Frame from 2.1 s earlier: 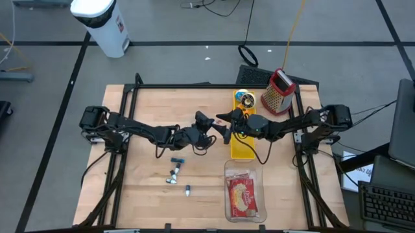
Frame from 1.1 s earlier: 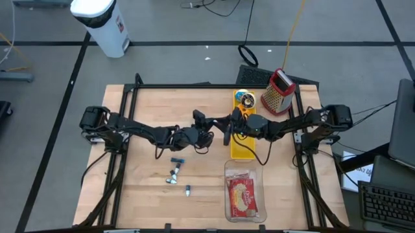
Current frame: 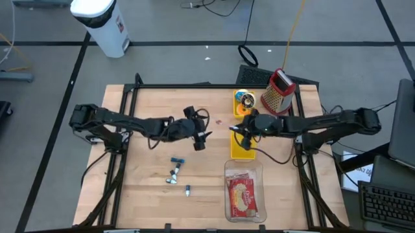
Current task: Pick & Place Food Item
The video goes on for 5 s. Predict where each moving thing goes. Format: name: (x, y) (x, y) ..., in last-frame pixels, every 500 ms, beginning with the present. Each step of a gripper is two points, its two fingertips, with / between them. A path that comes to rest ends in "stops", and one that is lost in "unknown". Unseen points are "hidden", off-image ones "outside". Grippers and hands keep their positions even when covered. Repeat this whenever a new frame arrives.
small white and dark bottle: (234, 129) (240, 135) (246, 141) (247, 141) (245, 140) (245, 140) (245, 140) (245, 140) (245, 140) hidden (245, 140)
blue tube: (177, 161) (177, 161) (177, 161) (177, 161) (177, 161) hidden hidden hidden hidden (209, 128) (209, 126)
robot's left gripper: (208, 118)/(212, 131) (211, 124)/(214, 135) (213, 124)/(216, 135) (200, 133)/(202, 144) (181, 146)/(181, 157) (174, 153)/(173, 164) (177, 155)/(176, 166) (178, 156)/(177, 161) (194, 139)/(194, 141) (210, 125)/(210, 126) (210, 124)/(210, 125)
robot's right gripper: (233, 128)/(234, 126) (246, 140)/(246, 138) (246, 142)/(248, 138) (243, 141)/(245, 136) (236, 139)/(237, 133) (237, 139)/(238, 133) (237, 139)/(238, 133) (237, 139)/(238, 133) (232, 136)/(234, 131) (224, 135)/(225, 127) (209, 131)/(211, 122)

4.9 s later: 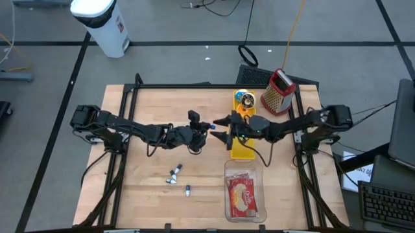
blue tube: (209, 126) (208, 126) (208, 126) (209, 126) (208, 126) (208, 126) (211, 128) (224, 131) (240, 138) (245, 144) (247, 149)
robot's left gripper: (210, 124)/(210, 126) (209, 123)/(209, 125) (209, 123)/(209, 125) (209, 124)/(209, 126) (209, 124)/(209, 126) (209, 124)/(209, 126) (206, 119)/(208, 127) (203, 118)/(206, 130) (203, 116)/(205, 125) (204, 117)/(206, 125) (204, 121)/(206, 129)
robot's right gripper: (211, 132)/(213, 122) (205, 131)/(207, 124) (206, 129)/(207, 124) (206, 130)/(207, 124) (206, 129)/(207, 124) (207, 129)/(207, 125) (207, 127)/(208, 125) (223, 130)/(223, 127) (241, 140)/(241, 138) stops

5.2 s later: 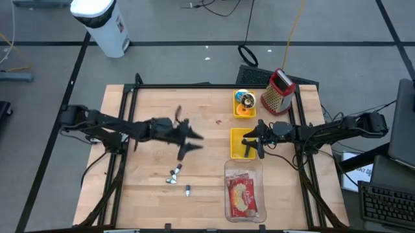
small white and grey bottle: (171, 181) (171, 181) (171, 181) hidden hidden hidden (213, 124) stops
small white and dark bottle: (173, 175) (173, 175) (173, 175) hidden hidden hidden (198, 155) stops
robot's left gripper: (204, 139)/(203, 147) (174, 170)/(173, 178) (169, 175)/(168, 184) (172, 179)/(170, 186) (176, 177)/(175, 180) (204, 139)/(203, 142) (214, 122)/(213, 125) stops
robot's right gripper: (242, 143)/(242, 137) (242, 143)/(242, 137) (242, 143)/(242, 137) (242, 143)/(242, 137) (242, 142)/(242, 137) (240, 137)/(241, 132) (240, 129)/(241, 124) (220, 127)/(222, 122) (213, 126)/(215, 119) stops

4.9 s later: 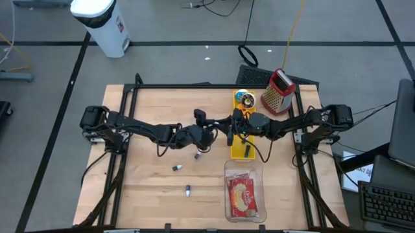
small white and grey bottle: (213, 122) (225, 130) (236, 138) (239, 141) (241, 144) stops
small white and dark bottle: (198, 155) (198, 155) (198, 155) (198, 155) (198, 155) (198, 155) (198, 155) (201, 156) (202, 156) (204, 147) (217, 130)
robot's left gripper: (216, 120)/(216, 125) (213, 122)/(214, 133) (214, 128)/(215, 136) (213, 130)/(214, 136) (213, 130)/(214, 137) (200, 153)/(200, 158) (196, 153)/(198, 158) (198, 154)/(199, 158) (200, 151)/(200, 157) (205, 145)/(205, 147) (215, 128)/(215, 130)
robot's right gripper: (214, 124)/(214, 122) (220, 125)/(221, 123) (237, 142)/(237, 140) (238, 142)/(238, 140) (237, 143)/(238, 138) (237, 143)/(238, 137) (238, 137)/(240, 130) (239, 139)/(240, 132) (239, 139)/(240, 133) (238, 139)/(239, 132) (233, 137)/(234, 131)

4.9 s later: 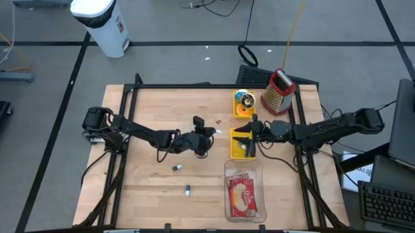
small white and dark bottle: (217, 131) (219, 126) (219, 126) (219, 126) (225, 129) (236, 137) (243, 143) (244, 143) (243, 147) stops
robot's left gripper: (214, 128)/(214, 131) (217, 124)/(217, 127) (218, 124)/(218, 127) (218, 125)/(218, 127) (212, 120)/(214, 130) (194, 117)/(196, 129) (181, 118)/(185, 127) (182, 119)/(185, 128) (182, 120)/(185, 129) (180, 150)/(181, 160) (176, 162)/(177, 172)
robot's right gripper: (233, 137)/(233, 130) (226, 132)/(228, 125) (217, 129)/(218, 122) (217, 129)/(218, 127) (220, 129)/(220, 127) (236, 140)/(236, 137) (242, 144)/(242, 141) (244, 144)/(244, 141) (241, 144)/(241, 138) stops

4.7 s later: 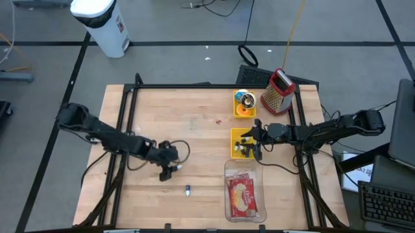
small white and navy bottle: (177, 168) (177, 167) (180, 158) (196, 134) (213, 125) (218, 127) (220, 127) (221, 127) (223, 127) (226, 129) (236, 138)
robot's left gripper: (177, 160)/(177, 170) (176, 160)/(177, 171) (176, 162)/(177, 165) (198, 130)/(198, 133) (212, 123)/(213, 126) (219, 126)/(219, 129) (220, 125)/(219, 128) (219, 125)/(219, 128) (218, 124)/(218, 131) (215, 125)/(216, 136) (218, 127)/(220, 137)
robot's right gripper: (240, 144)/(240, 137) (240, 144)/(240, 137) (240, 144)/(240, 137) (237, 141)/(238, 134) (232, 132)/(234, 125) (219, 133)/(221, 124) (218, 130)/(220, 125) (219, 129)/(220, 127) (219, 129)/(220, 127) (227, 127)/(228, 125) (241, 142)/(242, 139)

